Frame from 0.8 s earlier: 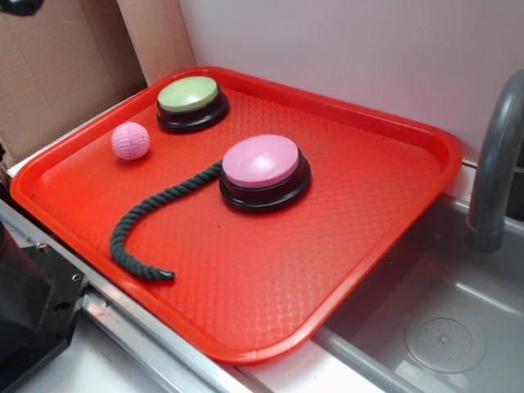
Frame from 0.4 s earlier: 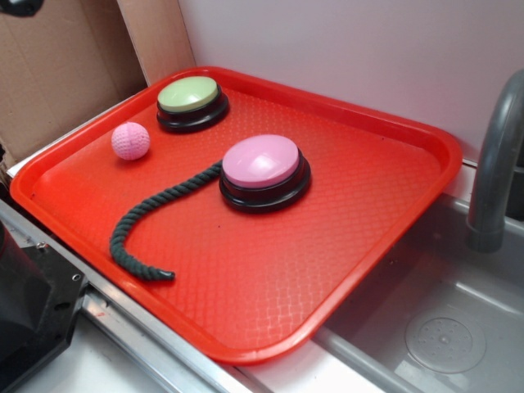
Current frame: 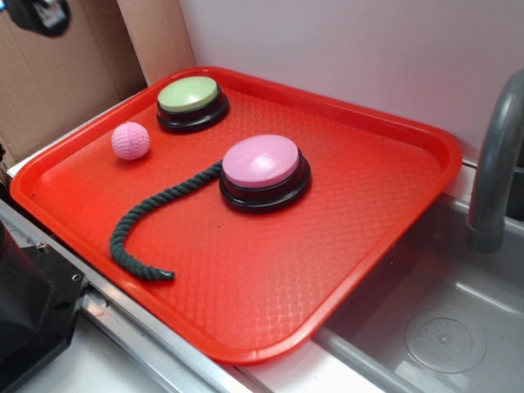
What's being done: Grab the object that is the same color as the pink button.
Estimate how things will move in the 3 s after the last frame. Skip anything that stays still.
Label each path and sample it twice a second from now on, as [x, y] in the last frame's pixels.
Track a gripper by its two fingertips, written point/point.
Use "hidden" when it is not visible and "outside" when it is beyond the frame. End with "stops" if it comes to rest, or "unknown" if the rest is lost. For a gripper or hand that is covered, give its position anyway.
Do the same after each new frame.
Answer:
small pink ball: [130, 141] [130, 141] [130, 141] [136, 142] [128, 140] [118, 126] [118, 89]
robot's right gripper: [6, 13]/[56, 30] [36, 71]/[97, 78] [71, 118]/[125, 117] [103, 144]/[153, 146] [114, 144]/[150, 146] [111, 122]/[139, 125] [121, 66]/[146, 71]

